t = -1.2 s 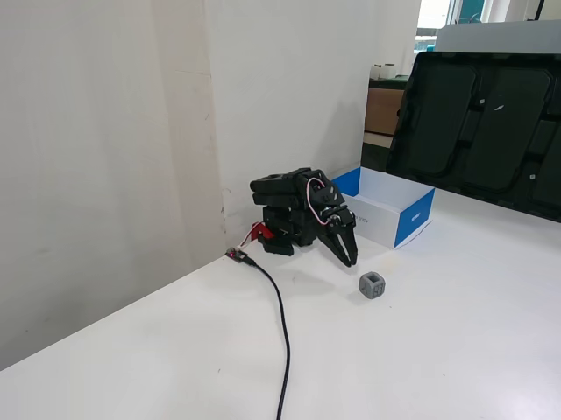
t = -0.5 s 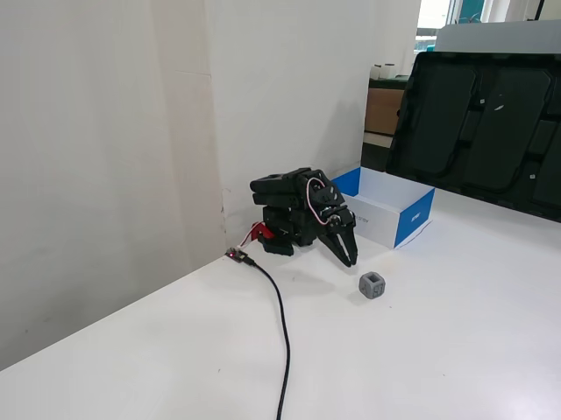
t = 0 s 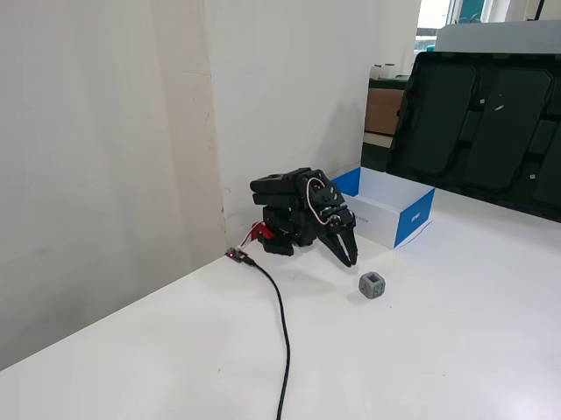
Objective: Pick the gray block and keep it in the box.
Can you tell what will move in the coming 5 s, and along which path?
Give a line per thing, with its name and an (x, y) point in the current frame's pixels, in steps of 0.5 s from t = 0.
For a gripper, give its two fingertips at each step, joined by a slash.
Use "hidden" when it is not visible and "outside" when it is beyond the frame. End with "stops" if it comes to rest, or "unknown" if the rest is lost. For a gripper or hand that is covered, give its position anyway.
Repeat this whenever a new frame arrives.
gray block: (372, 285) (372, 285) (372, 285) (372, 285) (372, 285) (372, 285) (372, 285) (372, 285) (372, 285) (372, 286) (387, 264)
gripper: (353, 266)/(353, 266) (353, 266)/(353, 266) (353, 265)/(353, 265) (353, 266)/(353, 266) (356, 262)/(356, 262) (359, 259)/(359, 259) (366, 260)/(377, 264) (366, 268)/(384, 278) (370, 282)/(387, 293) (370, 286)/(380, 293) (384, 270)/(394, 274)

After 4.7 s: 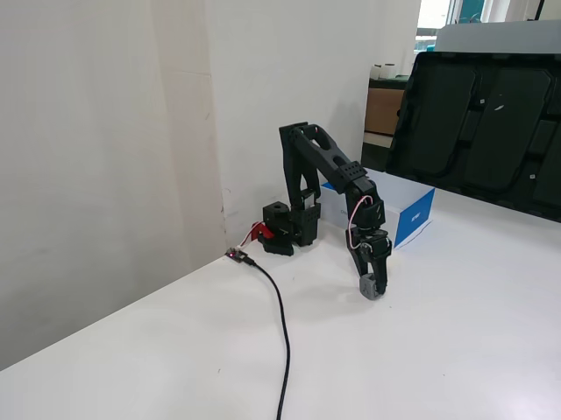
gray block: (372, 286) (398, 249) (410, 195) (385, 169) hidden hidden hidden hidden hidden hidden hidden
gripper: (370, 287)/(379, 293) (397, 249)/(409, 251) (410, 200)/(423, 196) (372, 173)/(381, 167) (376, 179)/(386, 173) (396, 191)/(396, 191) (387, 233)/(387, 233) (362, 260)/(362, 260) (357, 264)/(357, 264) (352, 266)/(352, 266) (350, 267)/(350, 267)

